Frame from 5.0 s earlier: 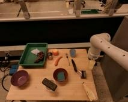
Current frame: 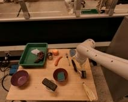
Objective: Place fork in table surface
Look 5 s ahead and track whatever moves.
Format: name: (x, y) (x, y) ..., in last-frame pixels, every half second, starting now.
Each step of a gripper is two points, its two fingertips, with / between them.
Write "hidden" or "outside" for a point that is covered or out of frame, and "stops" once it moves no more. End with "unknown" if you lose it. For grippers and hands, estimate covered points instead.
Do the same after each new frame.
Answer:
robot's right gripper: (82, 70)/(72, 60) (80, 64)/(69, 56) (77, 60)/(65, 56) (74, 60)/(62, 57) (72, 60)/(60, 58) (71, 60)/(60, 58) (71, 60)/(60, 58) (70, 60)/(59, 58) (70, 60)/(59, 58) (70, 60)/(59, 58) (70, 60)/(60, 59)

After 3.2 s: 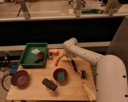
robot's right gripper: (70, 60)/(59, 58) (70, 60)/(59, 58) (70, 60)/(59, 58) (70, 60)/(59, 58) (70, 60)/(61, 59) (70, 60)/(61, 59) (69, 60)/(62, 59) (69, 60)/(62, 59) (69, 60)/(62, 60) (67, 60)/(64, 60) (66, 60)/(65, 60)

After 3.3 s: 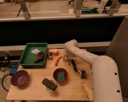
small metal fork: (68, 59) (68, 59) (67, 58) (67, 58) (67, 58) (66, 57) (67, 56) (67, 55) (66, 52) (66, 50) (66, 48)
robot's right gripper: (69, 60)/(62, 59) (69, 60)/(62, 59) (68, 60)/(63, 60) (66, 60)/(65, 60) (66, 59)/(65, 59) (67, 58)/(65, 58) (68, 57)/(65, 57) (67, 56)/(66, 56) (66, 53)/(65, 53) (66, 50)/(65, 49) (67, 47)/(65, 47)

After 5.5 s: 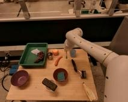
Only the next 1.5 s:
small metal fork: (66, 52) (66, 55) (66, 58) (66, 59)
robot's right gripper: (66, 51)/(65, 51) (66, 56)/(65, 56) (66, 58)/(65, 58) (65, 59)/(64, 59)

